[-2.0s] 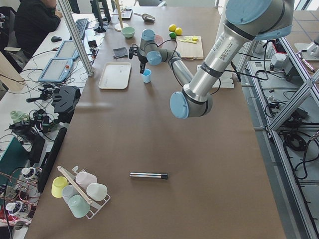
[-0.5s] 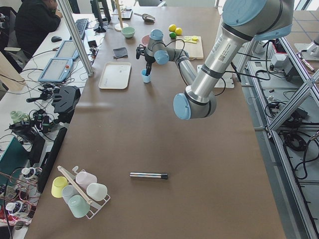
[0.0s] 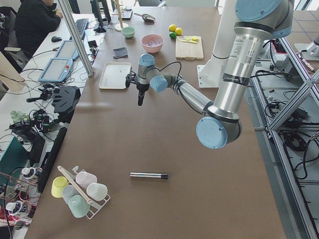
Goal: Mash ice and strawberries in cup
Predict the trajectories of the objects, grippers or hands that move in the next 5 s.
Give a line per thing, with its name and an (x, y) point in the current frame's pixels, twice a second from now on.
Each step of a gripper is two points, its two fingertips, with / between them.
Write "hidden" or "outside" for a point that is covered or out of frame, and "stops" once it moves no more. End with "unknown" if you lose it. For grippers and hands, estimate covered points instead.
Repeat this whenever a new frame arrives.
steel muddler with black tip: (149, 175) (149, 175) (149, 175) (149, 175) (149, 175) (149, 175) (149, 175) (142, 162) (131, 134) (131, 91) (134, 64)
robot's left gripper: (140, 106)/(142, 96) (137, 150)/(141, 137) (147, 179)/(151, 164) (148, 183)/(151, 168) (142, 180)/(145, 166) (140, 180)/(143, 167) (141, 178)/(142, 172) (138, 173)/(140, 168) (119, 132)/(122, 129) (115, 84)/(117, 81) (129, 60)/(130, 57)

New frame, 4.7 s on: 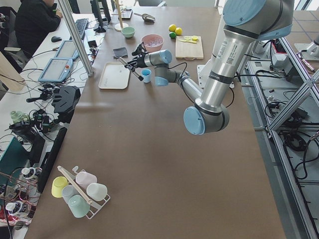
steel muddler with black tip: (131, 69) (136, 59) (140, 58) (139, 58) (138, 59) (139, 59) (140, 59) (141, 60) (140, 59) stops
robot's left gripper: (125, 68)/(127, 65) (131, 57)/(132, 54) (135, 56)/(136, 53) (134, 55)/(135, 52) (133, 57)/(134, 54) (137, 56)/(137, 54) (137, 56)/(137, 54) (137, 57)/(137, 55) (137, 60)/(137, 58) (137, 62)/(138, 60) (134, 55)/(135, 53)

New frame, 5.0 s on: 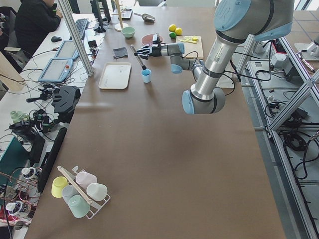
steel muddler with black tip: (138, 57) (140, 62) (142, 66) (138, 64) (133, 62) (129, 85) (131, 122) (147, 157) (148, 172) (148, 179) (149, 180)
robot's left gripper: (134, 55)/(135, 53) (136, 59)/(137, 57) (138, 65)/(138, 63) (134, 58)/(135, 55) (129, 55)/(130, 52) (116, 80)/(117, 77) (125, 131)/(127, 126) (140, 162)/(141, 157) (140, 175)/(141, 170) (139, 179)/(140, 174) (137, 178)/(140, 163)

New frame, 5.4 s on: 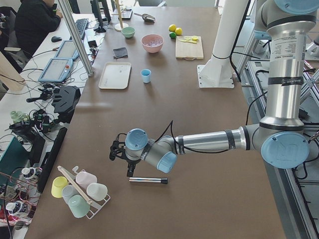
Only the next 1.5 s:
robot's left gripper: (131, 172)/(134, 156) (129, 158)/(133, 140) (133, 159)/(136, 140) (132, 164)/(135, 145)

